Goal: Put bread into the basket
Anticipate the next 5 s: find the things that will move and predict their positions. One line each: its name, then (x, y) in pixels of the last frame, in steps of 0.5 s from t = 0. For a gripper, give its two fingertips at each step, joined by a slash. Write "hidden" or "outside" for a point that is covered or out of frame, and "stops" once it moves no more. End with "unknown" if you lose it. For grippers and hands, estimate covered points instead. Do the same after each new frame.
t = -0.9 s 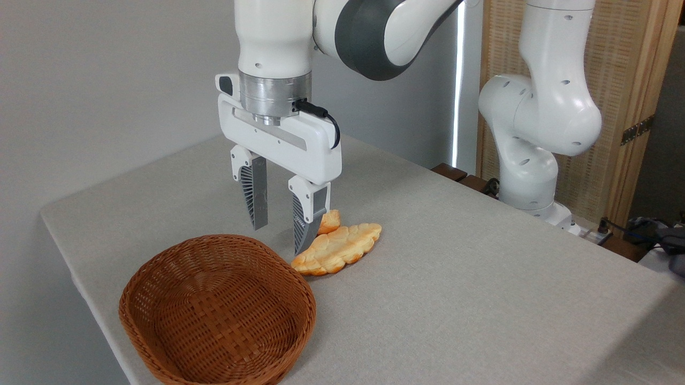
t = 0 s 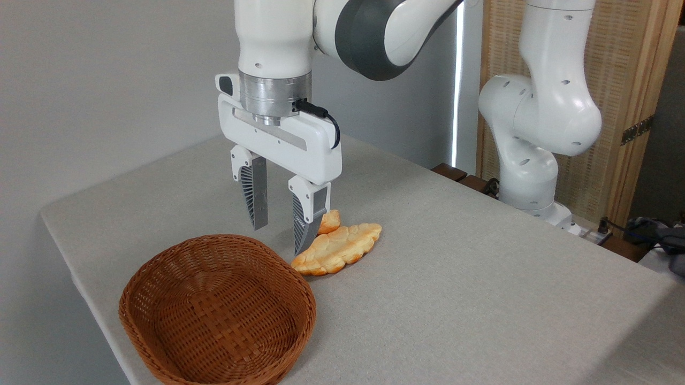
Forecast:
white two-finger gripper: (260, 228)/(301, 253) (260, 228)/(301, 253) (260, 228)/(301, 253) (260, 228)/(301, 253) (260, 228)/(301, 254) (261, 229)/(301, 255) (263, 230)/(303, 256) (277, 226)/(317, 249) (300, 218)/(332, 241) (294, 209)/(325, 232) (299, 213)/(325, 234)

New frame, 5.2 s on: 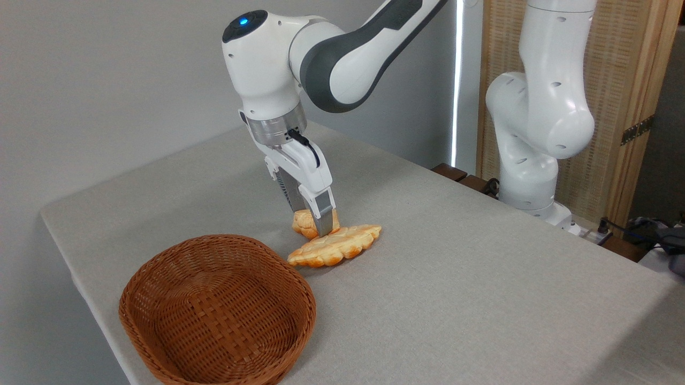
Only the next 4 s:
small round bread roll: (316, 222) (318, 225) (318, 225) (287, 210) (269, 229) (255, 256) (249, 273) (252, 283) (260, 290)
white two-finger gripper: (301, 215)/(325, 235) (303, 218)/(326, 240) (308, 226)/(321, 235) (276, 207)/(290, 218) (256, 224)/(273, 238) (240, 250)/(259, 267) (231, 263)/(253, 283) (227, 259)/(257, 285) (223, 257)/(257, 286)

